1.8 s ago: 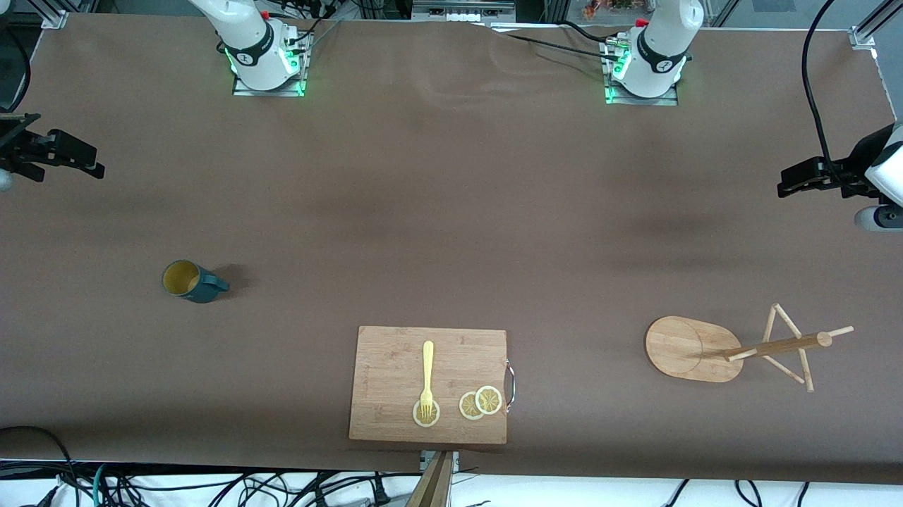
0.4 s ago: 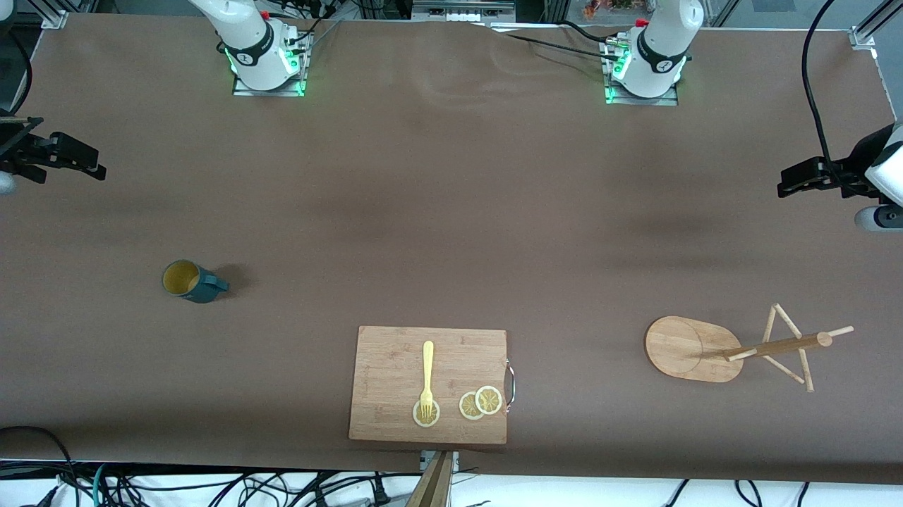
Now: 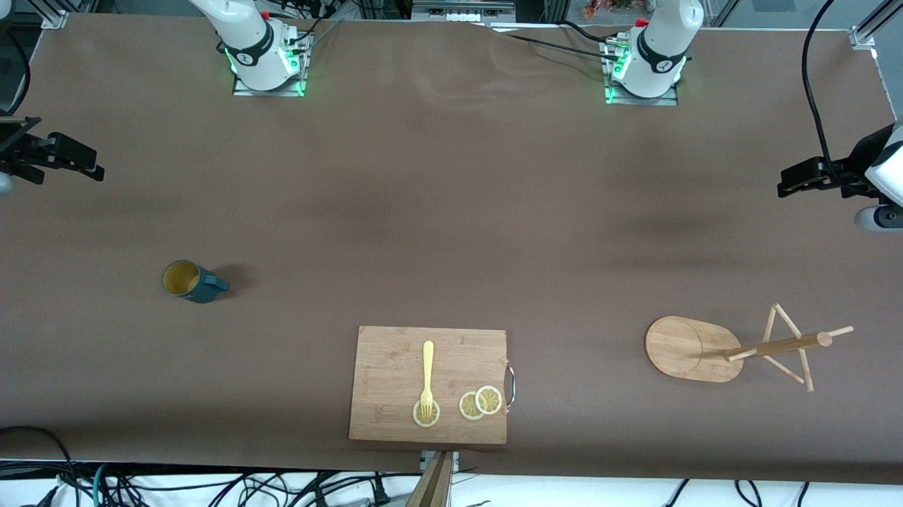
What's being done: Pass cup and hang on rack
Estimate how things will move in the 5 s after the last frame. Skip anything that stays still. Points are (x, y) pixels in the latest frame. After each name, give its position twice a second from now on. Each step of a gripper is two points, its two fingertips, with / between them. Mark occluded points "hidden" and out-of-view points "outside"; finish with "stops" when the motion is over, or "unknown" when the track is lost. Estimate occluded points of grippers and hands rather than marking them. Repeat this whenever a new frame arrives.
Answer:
teal mug with yellow interior: (193, 282) (193, 282) (193, 282) (193, 282) (193, 282) (193, 282) (193, 282) (193, 286) (193, 293) (279, 280) (388, 255)
robot's right gripper: (43, 178)/(98, 176) (38, 187)/(94, 185) (46, 193)/(95, 203) (77, 236)/(122, 249) (124, 262)/(164, 272) (148, 269)/(183, 278) (165, 276)/(178, 279) (170, 278)/(172, 279) (168, 286)/(170, 287) (250, 283)/(252, 283) (360, 255)/(362, 255)

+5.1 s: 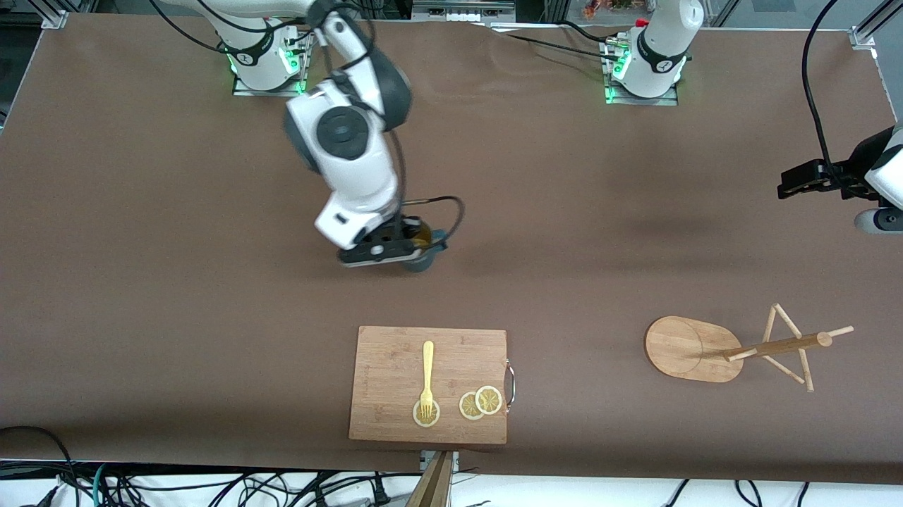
teal mug with yellow interior: (419, 248) (448, 244) (478, 239) (488, 237) stops
robot's left gripper: (781, 192)/(839, 192) (783, 193)/(841, 192) (782, 193)/(840, 192) (782, 194)/(840, 194) (775, 197)/(832, 197) (721, 203)/(772, 212) (637, 195)/(676, 220) (589, 203)/(610, 240) (557, 215)/(570, 253) (537, 216)/(547, 253) (526, 218)/(535, 253)
robot's right gripper: (391, 248)/(393, 248) (463, 241)/(465, 241) (468, 241)/(470, 241) (471, 238)/(473, 238) (468, 238)/(471, 238) (454, 238)/(479, 235) (393, 226)/(438, 222) (206, 232)/(254, 219) (89, 203)/(140, 193) (76, 186)/(131, 177) (73, 176)/(126, 168)

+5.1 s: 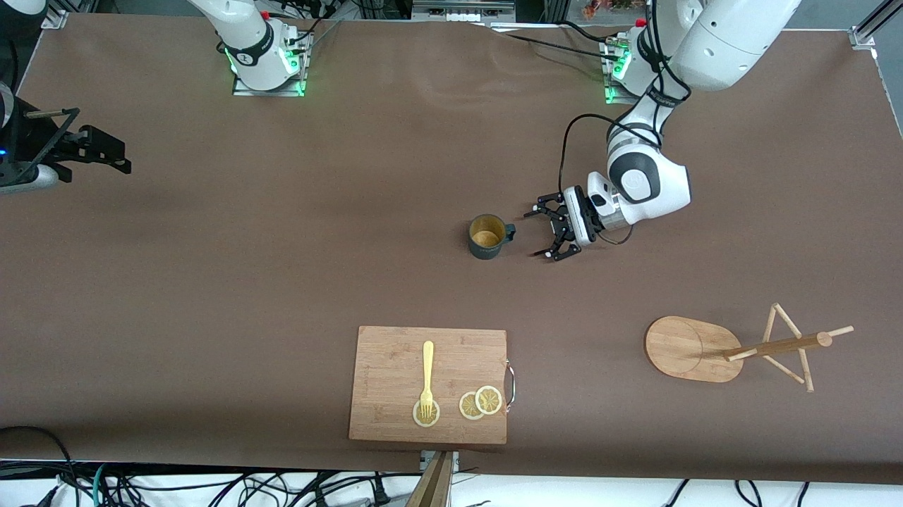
teal mug with yellow interior: (488, 237) (488, 237) (488, 237) (486, 235) (494, 249) (525, 258) (571, 248) (625, 232) (673, 225) (716, 239) (734, 255)
robot's left gripper: (525, 219)/(535, 254) (513, 218)/(523, 252) (500, 212)/(510, 246) (498, 222)/(502, 239) (506, 236)/(508, 244) (533, 245)/(537, 253) (569, 228)/(573, 236) (635, 204)/(640, 211) (687, 190)/(692, 192) (730, 215)/(729, 213) (756, 239)/(750, 236)
robot's right gripper: (71, 176)/(125, 169) (45, 175)/(102, 171) (29, 176)/(82, 174) (32, 177)/(85, 175) (32, 177)/(85, 175) (30, 177)/(83, 175) stops

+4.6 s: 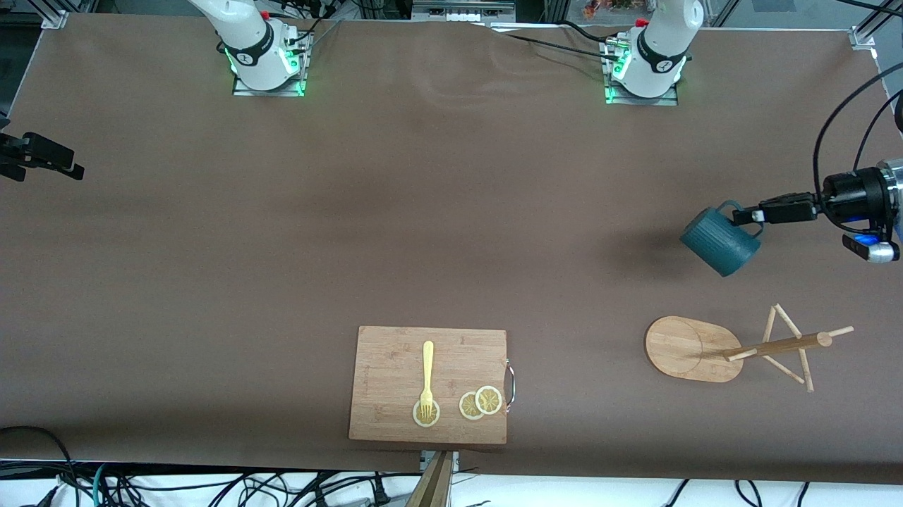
teal mug with yellow interior: (721, 241) (736, 257) (751, 274) (759, 286) (766, 297) (768, 303) (769, 306) (769, 308) stops
robot's left gripper: (734, 218)/(733, 216) (757, 242)/(751, 239) (770, 252)/(762, 250) (780, 259)/(771, 258) (785, 274)/(775, 273) (786, 278)/(777, 278) (784, 281)/(774, 281) (785, 282)/(775, 282) (796, 282)/(766, 281) (798, 263)/(759, 262) (788, 210)/(766, 211)
robot's right gripper: (25, 175)/(79, 174) (24, 173)/(78, 172) (16, 171)/(70, 171) (16, 171)/(71, 171) (18, 172)/(72, 172) (17, 172)/(72, 172) (38, 189)/(92, 187) (49, 196)/(104, 192) (56, 177)/(109, 173) (62, 167)/(114, 164) (63, 168)/(115, 164)

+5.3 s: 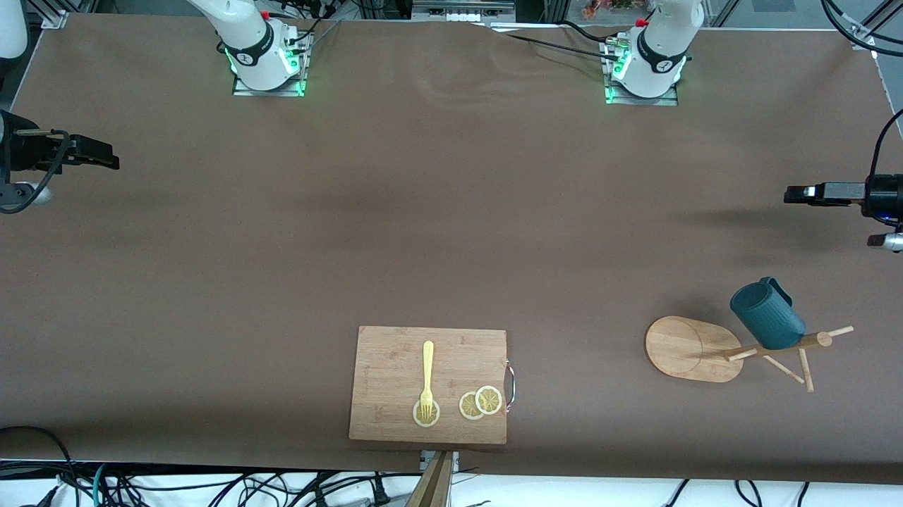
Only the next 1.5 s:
robot's left gripper: (786, 192)/(783, 197) (762, 208)/(790, 216) (766, 227)/(815, 233) (800, 195)/(857, 200)

